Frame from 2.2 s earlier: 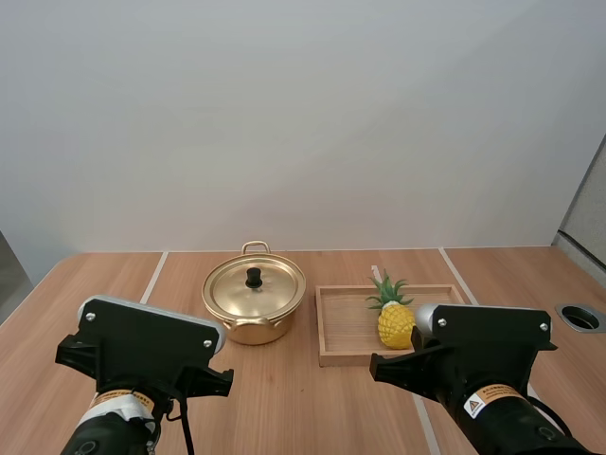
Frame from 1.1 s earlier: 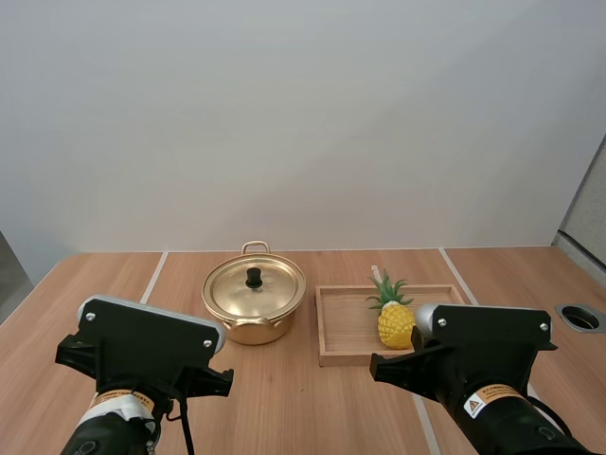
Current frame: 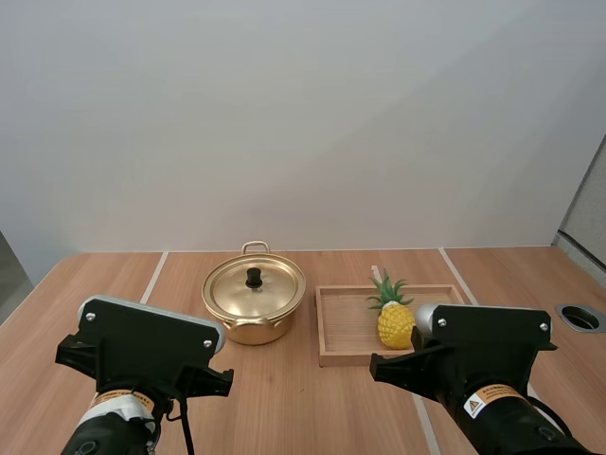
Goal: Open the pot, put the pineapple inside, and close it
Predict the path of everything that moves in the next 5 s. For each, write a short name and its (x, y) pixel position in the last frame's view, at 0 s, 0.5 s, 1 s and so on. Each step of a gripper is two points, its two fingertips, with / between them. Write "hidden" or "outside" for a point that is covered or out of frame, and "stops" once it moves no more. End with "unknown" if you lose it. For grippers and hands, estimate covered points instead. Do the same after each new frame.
robot's left gripper: (172, 323)/(172, 323) (172, 323)/(172, 323) (171, 318)/(171, 318) (150, 245)/(150, 245) (103, 143)/(103, 143) outside outside outside outside outside outside
robot's right gripper: (419, 332)/(419, 332) (416, 332)/(416, 332) (419, 329)/(419, 329) (440, 254)/(440, 254) (486, 143)/(486, 143) (527, 3)/(527, 3) outside outside outside outside outside

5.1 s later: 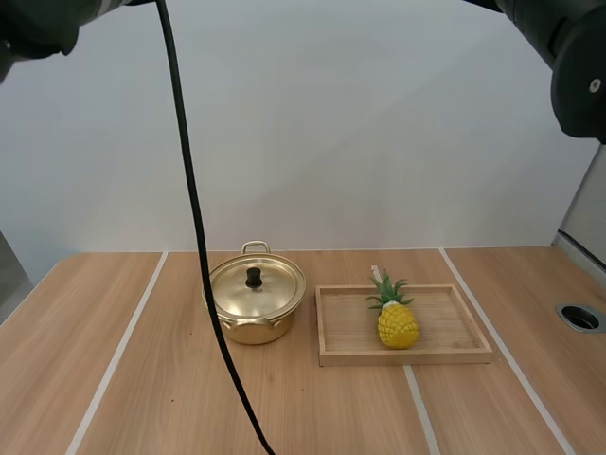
gold pot lid with black knob: (254, 286) (254, 286) (254, 286) (254, 286) (254, 286) (254, 286) (254, 286) (254, 286) (254, 286) (254, 286) (253, 255)
robot's left gripper: outside outside outside (185, 78)/(240, 92) (215, 162)/(262, 170) (227, 228)/(270, 235) (235, 249)/(276, 254) (236, 265)/(276, 270) (235, 272)/(274, 277) (248, 273)/(265, 276) (250, 273)/(265, 275)
robot's right gripper: outside outside outside outside (469, 7)/(469, 7) (468, 11)/(468, 11) (468, 12)/(468, 12) (468, 12)/(468, 12) (466, 21)/(466, 21) stops

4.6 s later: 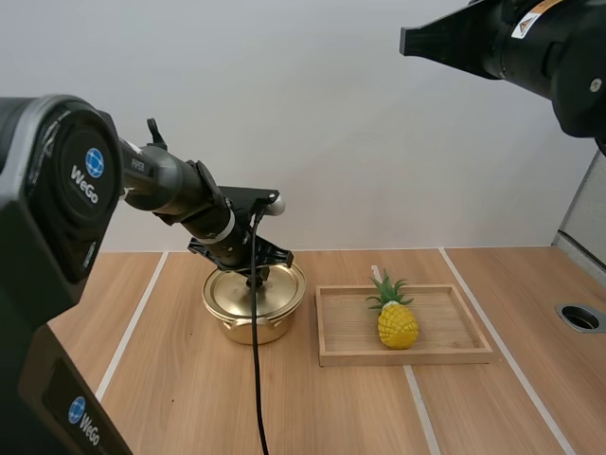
gold pot lid with black knob: (254, 286) (252, 247) (246, 187) (219, 57) (187, 0) stops
robot's left gripper: (250, 273)/(264, 275) (250, 272)/(264, 274) (242, 166)/(258, 169) (210, 13)/(233, 18) outside outside outside outside stops
robot's right gripper: (466, 22)/(466, 22) (466, 22)/(466, 22) (465, 25)/(465, 25) (461, 35)/(461, 35) (459, 46)/(459, 46) (452, 82)/(452, 82) (433, 127)/(440, 127) (410, 139)/(466, 131) (395, 186)/(446, 182) (387, 238)/(434, 232) (387, 288)/(433, 281)

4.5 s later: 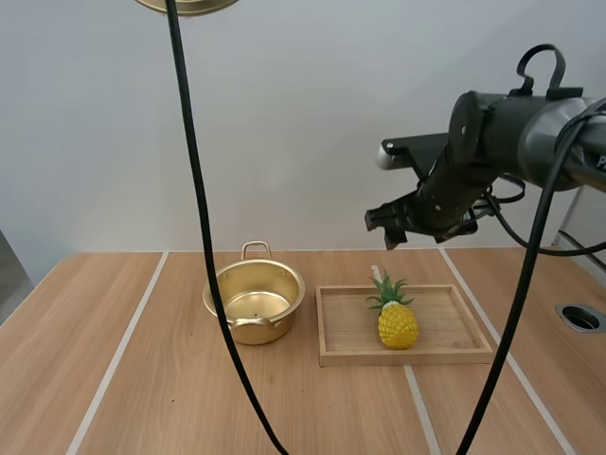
yellow toy pineapple: (395, 317) (395, 317) (395, 317) (395, 316) (395, 315) (395, 307) (398, 270) (393, 230) (385, 189) (360, 181) (323, 195)
robot's right gripper: (387, 238)/(434, 232) (387, 288)/(433, 281) (375, 307)/(419, 303) (373, 315)/(416, 310) (372, 327)/(414, 323) (374, 326)/(411, 323) (375, 297)/(413, 293) (380, 214)/(423, 211) (367, 190)/(412, 188) (334, 204)/(372, 199) (312, 210)/(347, 200)

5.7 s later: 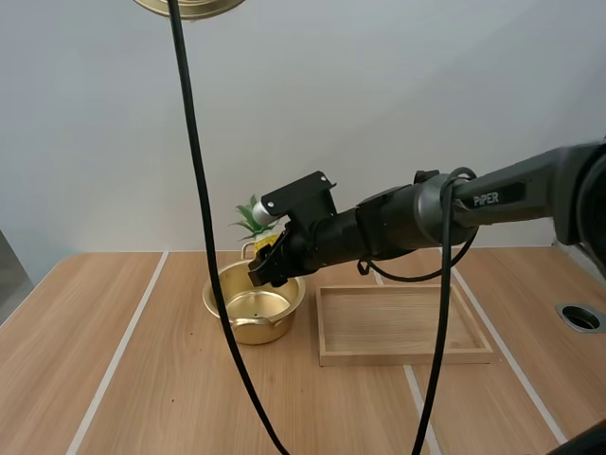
gold pot lid with black knob: (188, 0) (188, 0) (192, 0) (192, 0) (193, 0) (194, 0) (196, 0) (198, 0) (199, 0) (213, 31) (230, 70)
yellow toy pineapple: (266, 241) (265, 259) (264, 274) (257, 272) (253, 278) (249, 286) (245, 294) (249, 297) (255, 299) stops
robot's left gripper: outside outside outside outside outside outside outside outside outside outside (216, 9)/(239, 15)
robot's right gripper: (254, 268)/(285, 250) (249, 281)/(281, 271) (246, 295)/(277, 287) (239, 291)/(270, 286) (235, 292)/(265, 287) (232, 292)/(267, 287) (236, 258)/(259, 254) (280, 203)/(280, 203) (332, 153)/(333, 153) (394, 79)/(394, 79) (441, 22)/(441, 22)

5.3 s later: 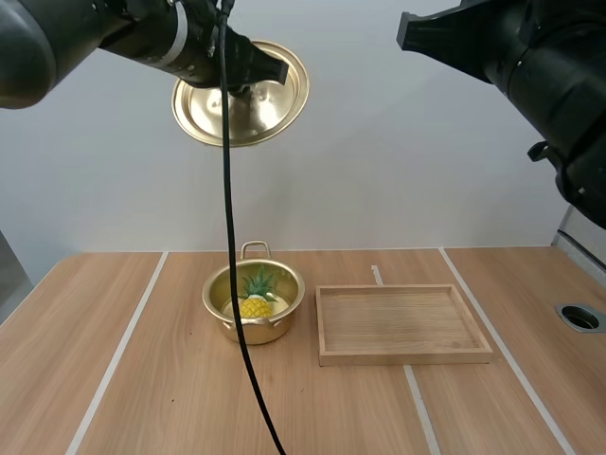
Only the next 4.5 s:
gold pot lid with black knob: (241, 94) (242, 167) (241, 224) (242, 256) (245, 275) (245, 282) (249, 285) stops
robot's left gripper: (228, 51)/(248, 56) (240, 150)/(257, 153) (238, 203)/(254, 207) (240, 236)/(255, 240) (242, 252)/(257, 256) (243, 261)/(257, 265) (250, 266)/(263, 270) (252, 261)/(266, 265) (253, 268)/(266, 272) (252, 268)/(266, 272)
robot's right gripper: (462, 7)/(462, 7) (478, 8)/(478, 8) (479, 8)/(479, 8) (479, 8)/(479, 8) (479, 8)/(479, 8) (473, 25)/(473, 25) (471, 32)/(471, 32) stops

